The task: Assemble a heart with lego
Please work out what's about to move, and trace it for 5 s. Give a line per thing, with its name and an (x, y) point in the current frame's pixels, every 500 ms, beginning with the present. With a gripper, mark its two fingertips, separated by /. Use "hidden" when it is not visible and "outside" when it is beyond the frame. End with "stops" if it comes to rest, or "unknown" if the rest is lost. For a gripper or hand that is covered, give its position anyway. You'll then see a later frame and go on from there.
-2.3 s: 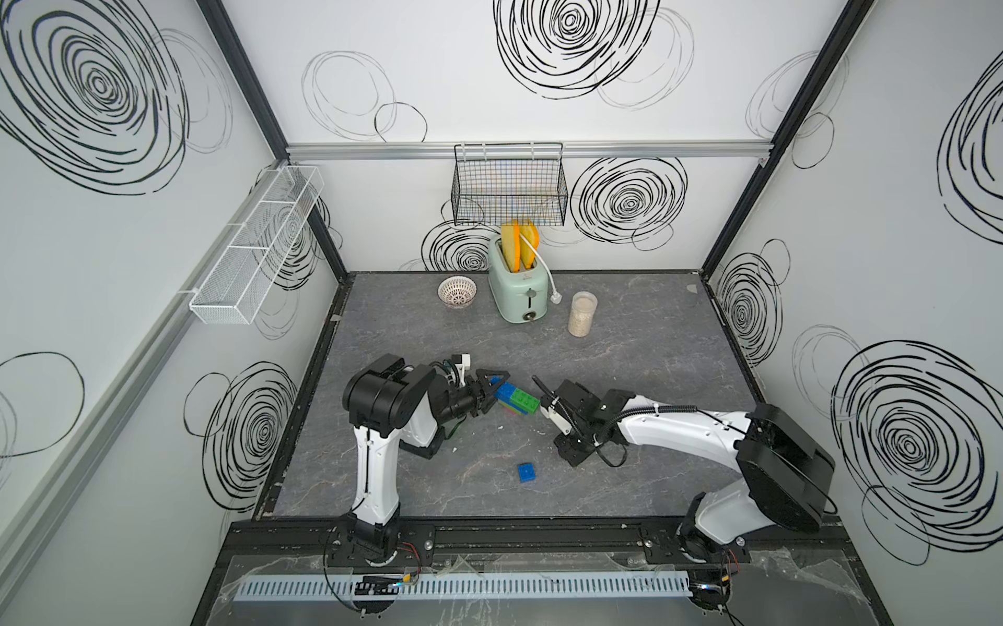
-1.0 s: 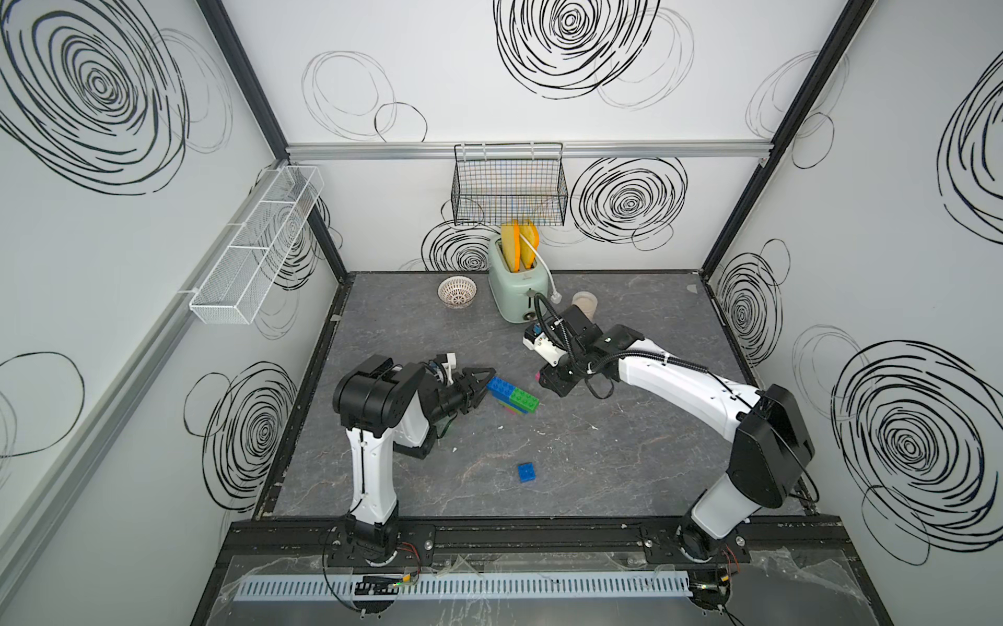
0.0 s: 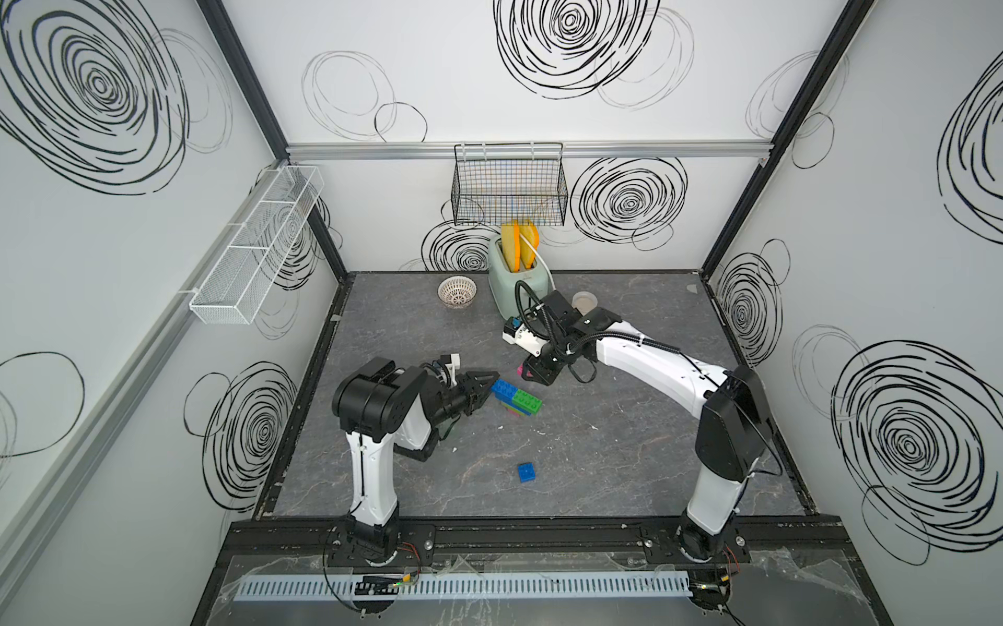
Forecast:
small pink lego brick: (525, 371) (519, 376) (514, 382) (510, 386) stops
right gripper: (522, 366)/(530, 379) (517, 371)/(525, 384) (512, 375)/(521, 388) (508, 380)/(517, 392) stops

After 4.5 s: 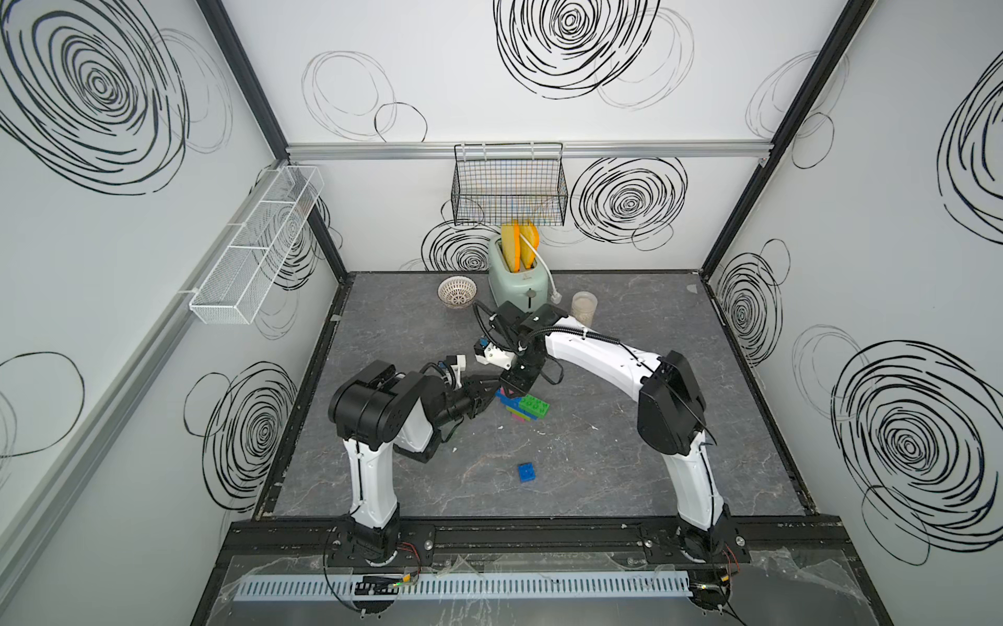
right gripper: (505, 382)/(517, 394) (501, 383)/(519, 396) (519, 379)/(538, 393) (538, 377)/(558, 391) (547, 384)/(566, 399) (551, 398)/(571, 413) (529, 456)/(548, 476) (521, 469)/(538, 490) (518, 468)/(533, 488) (522, 453)/(536, 471) (536, 414)/(550, 431)

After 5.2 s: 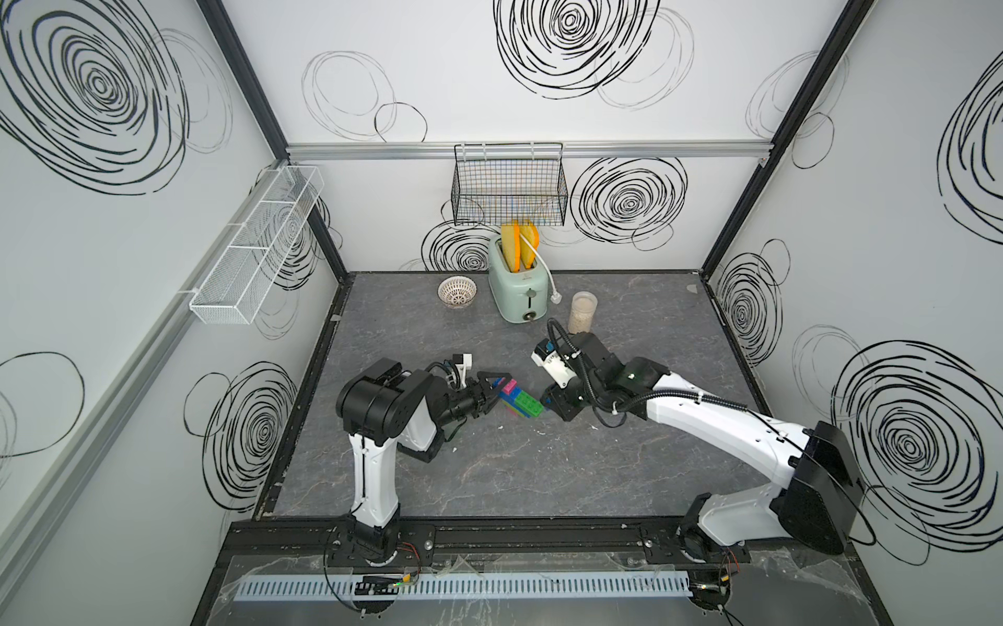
right gripper: (542, 399)/(556, 415) (544, 398)/(553, 412) (539, 400)/(550, 414) (535, 403)/(547, 417) (531, 405)/(544, 420) (530, 406)/(544, 421) (530, 407)/(544, 423) (530, 411)/(545, 430) (531, 416)/(546, 437) stops

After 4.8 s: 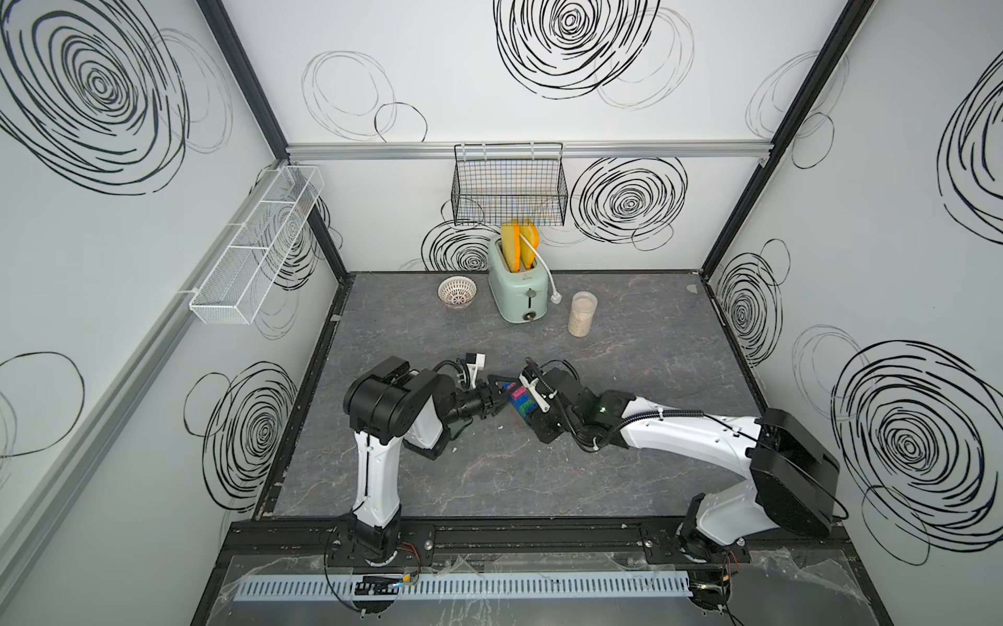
blue and green lego assembly: (527, 405) (525, 404) (525, 404) (524, 401) (534, 400) (545, 413) stops
small pink lego brick: (519, 393) (519, 393) (519, 393) (518, 391) (531, 383) (548, 393) stops
left gripper: (519, 380)/(509, 399) (519, 380)/(509, 399) (517, 380)/(509, 399) (516, 378)/(507, 398) (502, 367)/(496, 387) (489, 352)/(486, 370) (486, 353)/(480, 372) (461, 349)/(458, 368) (398, 351)/(417, 370) (398, 353)/(417, 373) (409, 348)/(429, 373)
right gripper: (527, 418)/(542, 438) (519, 415)/(534, 434) (516, 415)/(531, 434) (520, 408)/(535, 427) (536, 399)/(547, 416) (553, 405)/(555, 419) (556, 407)/(559, 421) (562, 404)/(570, 418) (584, 396)/(598, 412) (605, 383)/(613, 402) (620, 375)/(623, 394)

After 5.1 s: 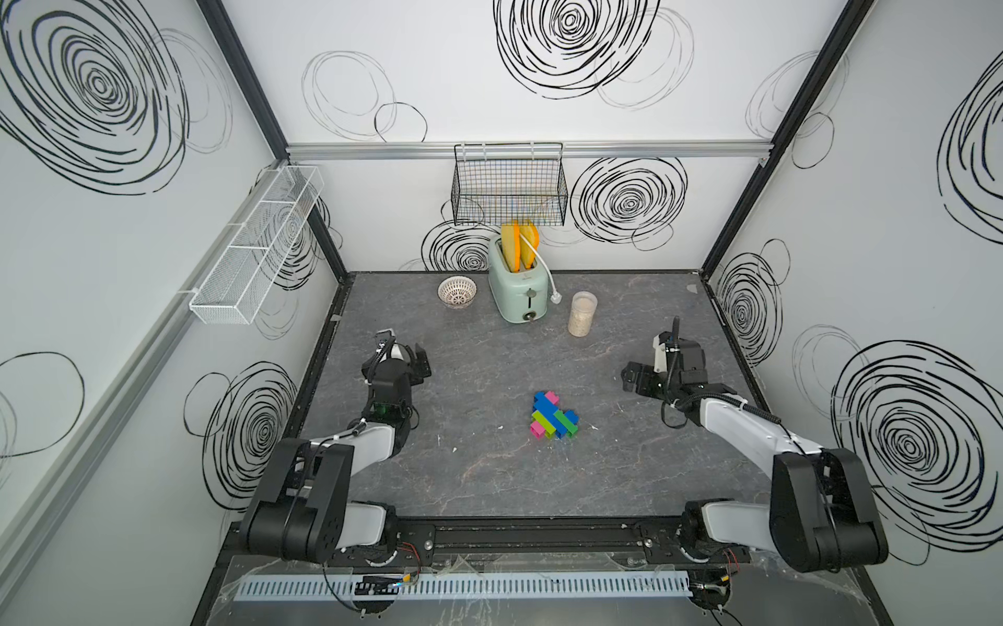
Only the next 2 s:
left gripper: (411, 347)/(431, 372) (398, 350)/(427, 363) (385, 353)/(424, 354) stops
right gripper: (624, 369)/(625, 390) (631, 359)/(649, 370) (638, 348)/(672, 351) (642, 353)/(688, 356) (641, 355)/(691, 358)

